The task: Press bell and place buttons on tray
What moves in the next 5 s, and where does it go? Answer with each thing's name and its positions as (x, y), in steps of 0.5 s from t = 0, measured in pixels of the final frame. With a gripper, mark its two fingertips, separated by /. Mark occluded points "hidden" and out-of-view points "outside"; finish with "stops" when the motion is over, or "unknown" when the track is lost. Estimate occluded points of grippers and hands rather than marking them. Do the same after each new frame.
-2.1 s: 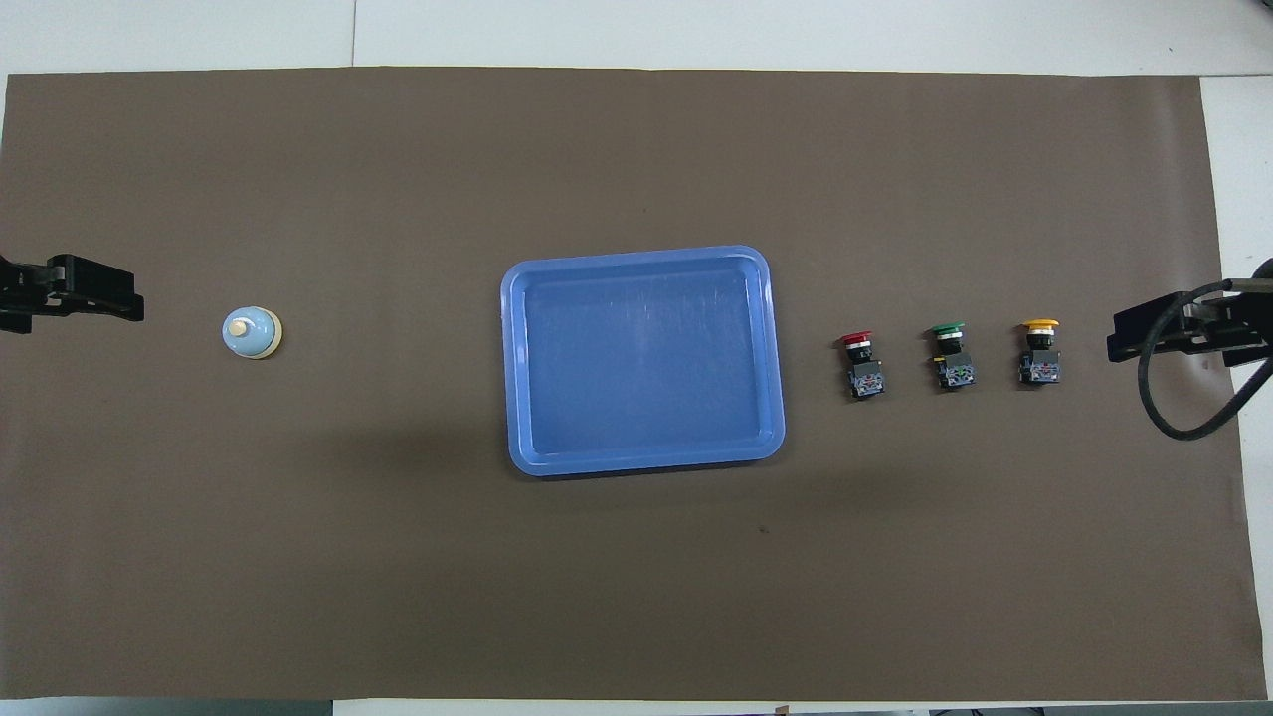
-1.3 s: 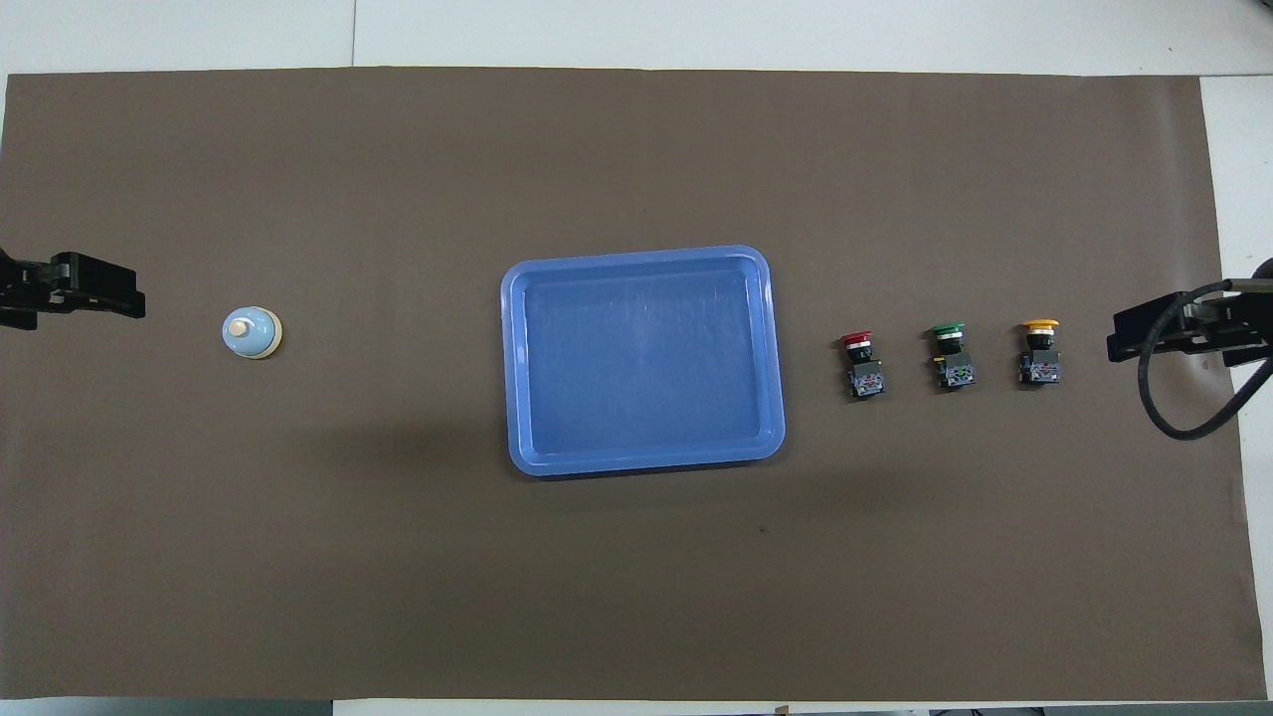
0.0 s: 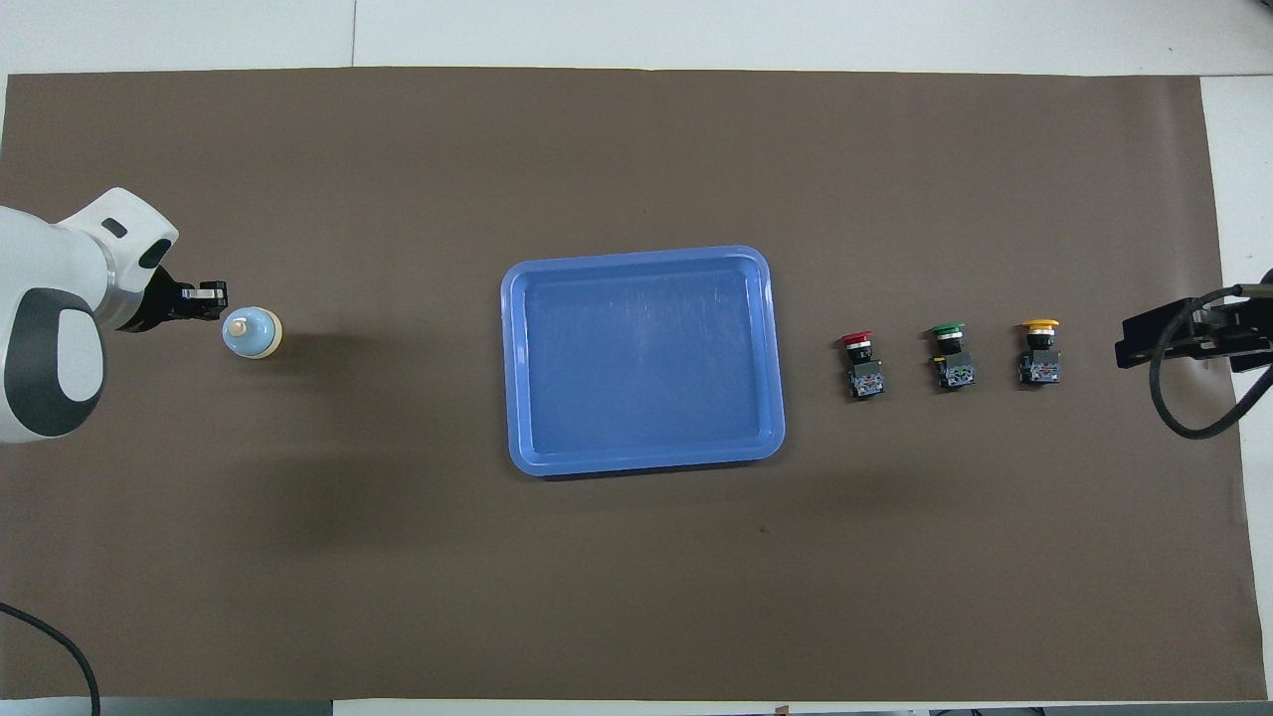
yellow-capped push button: (1038, 352) (1038, 352) (1038, 352) (1038, 352) (1038, 351) (1035, 346) hidden hidden hidden hidden (732, 362)
robot's left gripper: (206, 307)/(206, 307) (230, 318)/(230, 318) (189, 298)/(184, 299) (173, 326)/(89, 334) (167, 359)/(66, 366) (162, 361)/(60, 368) (154, 356)/(52, 363) stops
robot's right gripper: (1235, 358)/(1127, 354) (1198, 347)/(1100, 345) (1118, 335)/(1039, 334) (1090, 354)/(1016, 351) (1093, 370)/(1024, 365) (1069, 369)/(1020, 365) (1008, 324)/(977, 327) (807, 353)/(774, 355) (746, 376)/(715, 376) (758, 376)/(704, 374) (880, 310)/(803, 309)

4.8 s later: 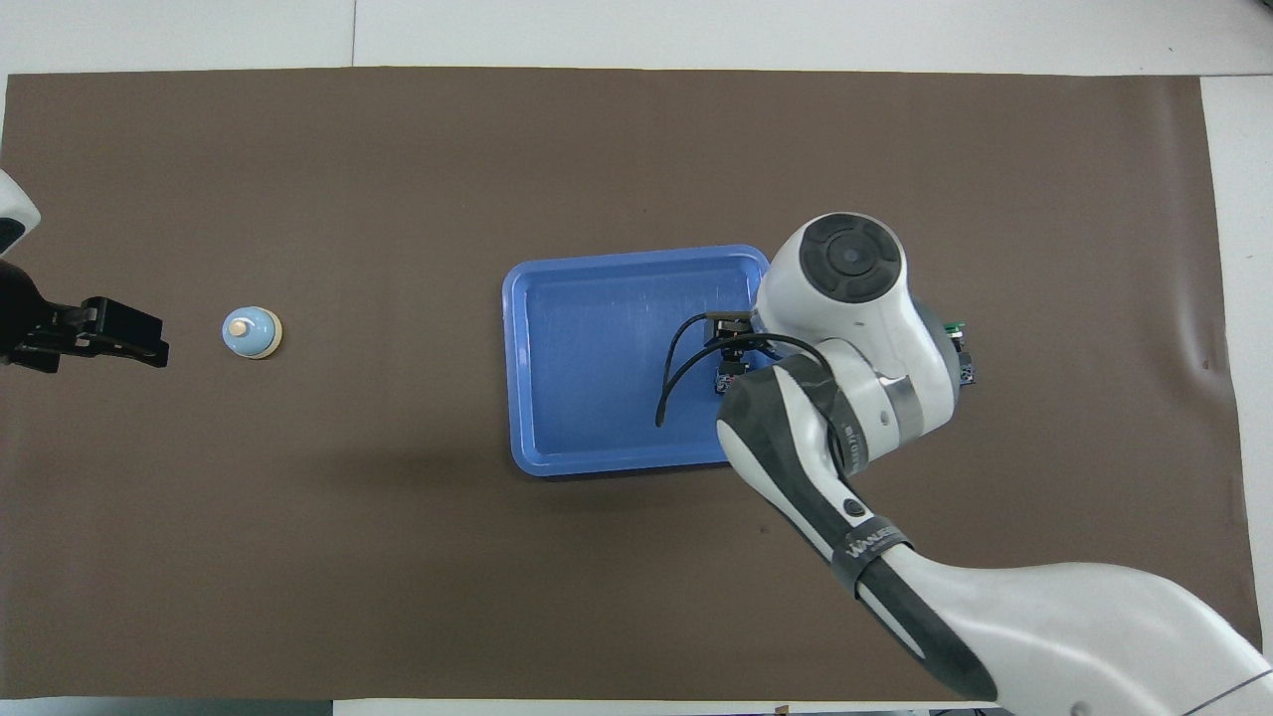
green-capped push button: (953, 356) hidden (953, 356) (953, 356) (950, 348) (866, 305) hidden hidden (644, 372) stops
robot's right gripper: (800, 348)/(728, 344) (980, 304)/(902, 311) (995, 353)/(924, 358) (1000, 367)/(932, 370) (971, 372)/(941, 373) (898, 325)/(864, 326) (684, 389)/(651, 389) (663, 391)/(633, 388) (714, 373)/(641, 364) (873, 322)/(798, 322) (890, 343)/(823, 360)

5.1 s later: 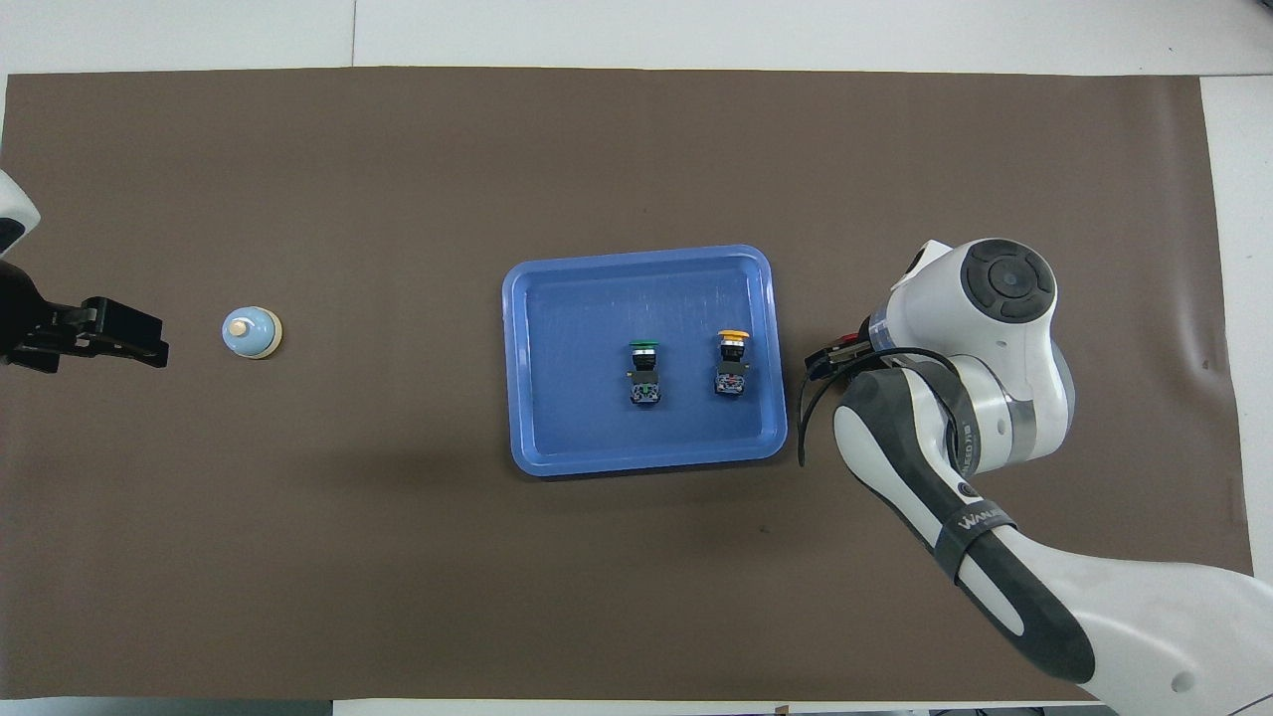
red-capped push button: (861, 366) (859, 366) (851, 356) hidden hidden hidden hidden (571, 398) stops
robot's right gripper: (889, 352)/(823, 369) (879, 363)/(829, 371) (867, 351)/(838, 356) (729, 353)/(696, 354) (595, 385)/(565, 383) (586, 398)/(557, 395) (615, 392)/(543, 385) (802, 311)/(712, 314) (1046, 312)/(943, 313) (1116, 317)/(1012, 313) (1129, 316)/(1023, 313)

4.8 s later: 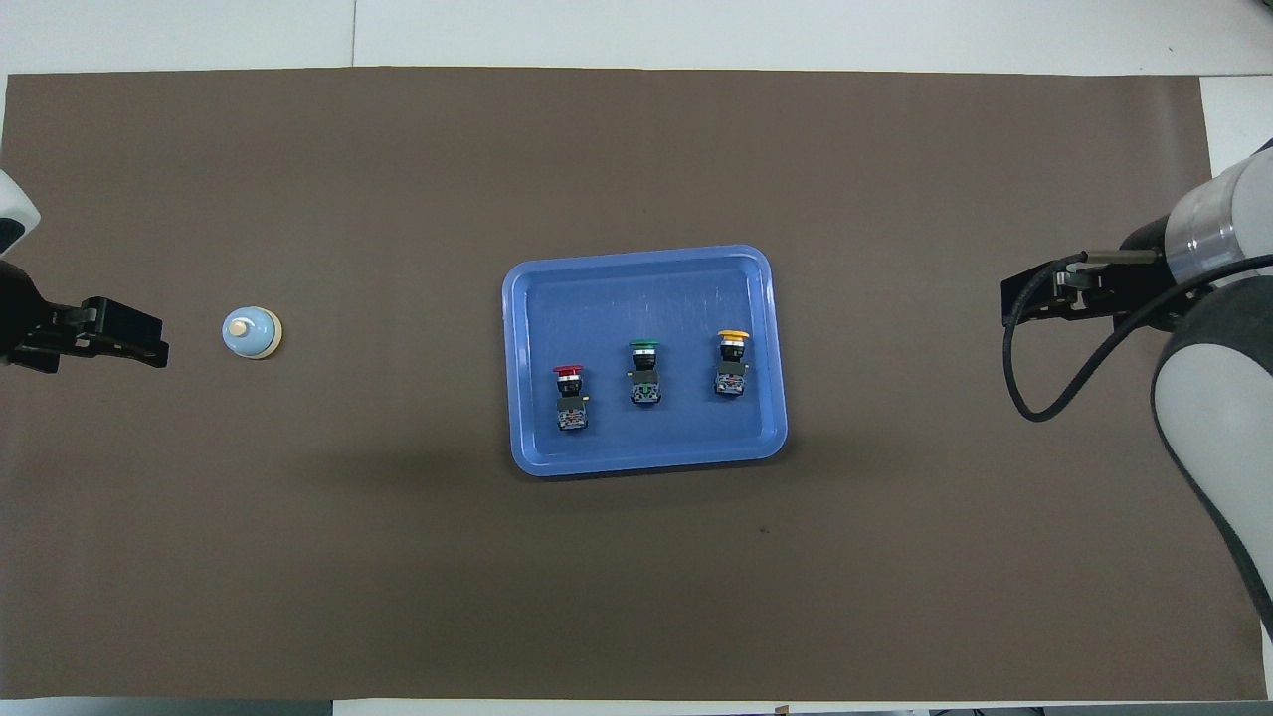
robot's left gripper: (153, 353)/(50, 360) (153, 353)/(50, 360) (153, 353)/(50, 360) (153, 353)/(50, 360) (153, 353)/(50, 360) (153, 353)/(50, 360) (140, 323)/(112, 326) (214, 318)/(213, 318) (231, 323)/(230, 323) (232, 329)/(232, 329) (182, 316)/(157, 320)

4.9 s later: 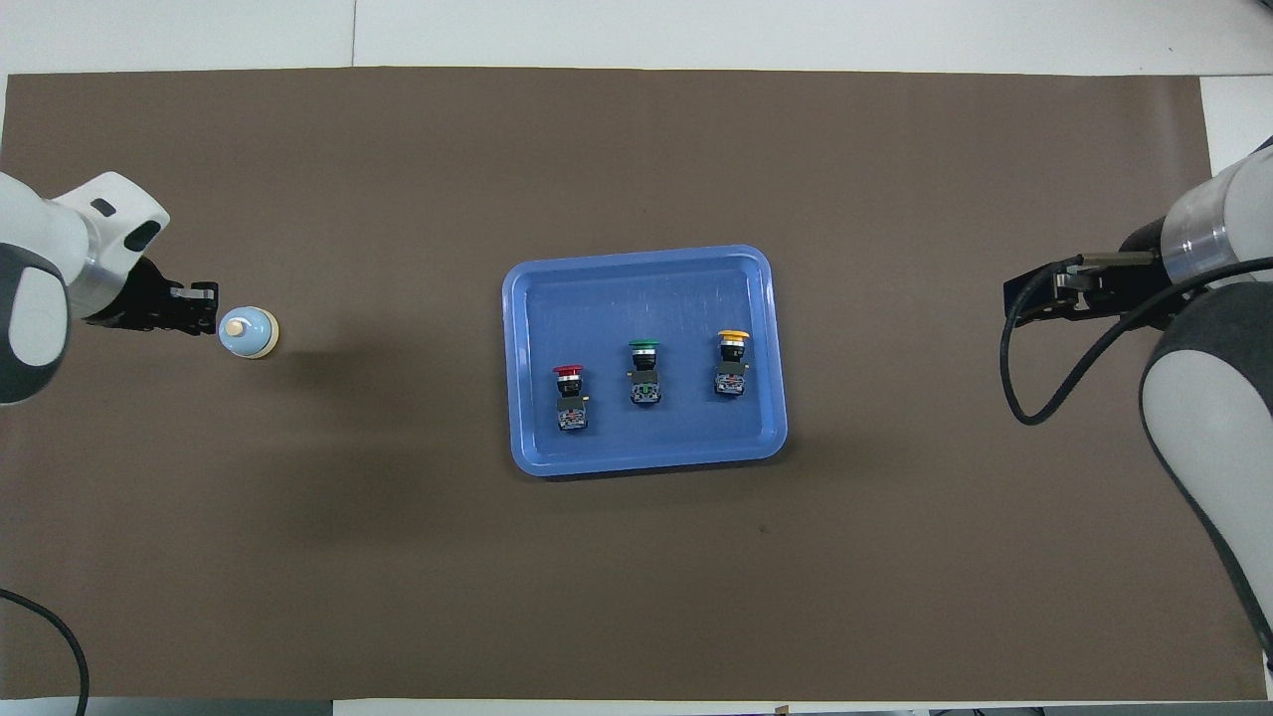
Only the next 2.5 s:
robot's left gripper: (206, 323)/(200, 323) (132, 336)/(46, 347) (141, 352)/(42, 366) (175, 359)/(76, 368) (173, 352)/(75, 361) (168, 343)/(68, 352)

